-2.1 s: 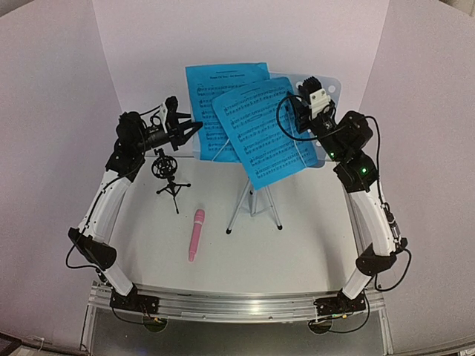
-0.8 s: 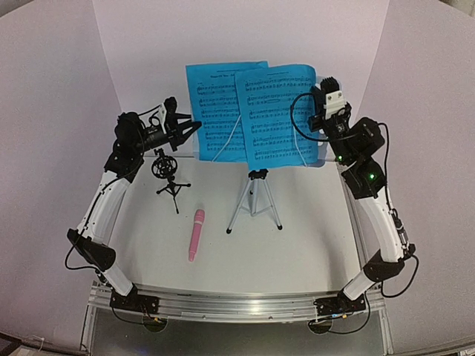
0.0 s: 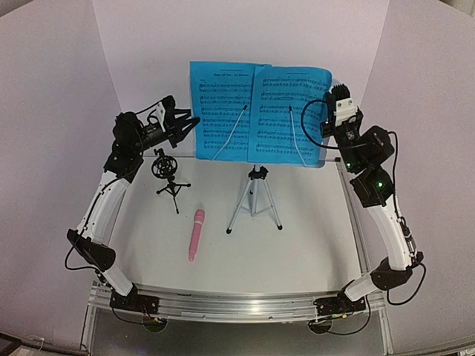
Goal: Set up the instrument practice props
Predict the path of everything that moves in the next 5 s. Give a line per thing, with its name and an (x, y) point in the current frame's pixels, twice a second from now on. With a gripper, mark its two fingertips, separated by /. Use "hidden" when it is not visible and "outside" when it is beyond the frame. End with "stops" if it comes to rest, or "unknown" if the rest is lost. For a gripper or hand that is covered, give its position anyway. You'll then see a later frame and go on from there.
left gripper: (200, 119)/(191, 111) (200, 119)/(191, 111) (200, 119)/(191, 111) (200, 119)/(191, 111) (200, 119)/(191, 110) (200, 119)/(191, 109) (199, 119)/(191, 109) (199, 119)/(191, 109) (198, 142)/(192, 132) (196, 180)/(193, 171) (194, 218)/(195, 210)
right gripper: (324, 94)/(329, 92) (329, 94)/(333, 92) (332, 95)/(336, 93) (330, 95)/(335, 93) (328, 97)/(332, 94) (326, 96)/(331, 93) (325, 94)/(329, 92) (326, 97)/(333, 94) (328, 124)/(335, 120) (326, 169)/(332, 162) (325, 213)/(330, 204)

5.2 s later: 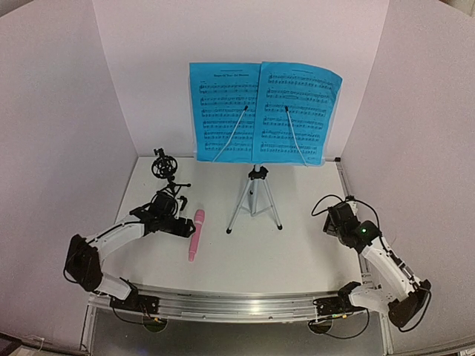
pink microphone: (196, 234) (193, 232) (189, 230) (166, 223) (149, 181) (152, 139) (157, 133) (160, 140) (162, 147) (164, 155) (166, 163)
left gripper: (193, 233)/(195, 226) (192, 231)/(195, 224) (192, 229)/(194, 221) (171, 223)/(167, 217) (154, 184)/(144, 180) (157, 141)/(147, 138) (161, 134)/(151, 132) (164, 142)/(154, 139) (165, 153)/(156, 149) (157, 177)/(151, 170) (149, 200)/(145, 191)

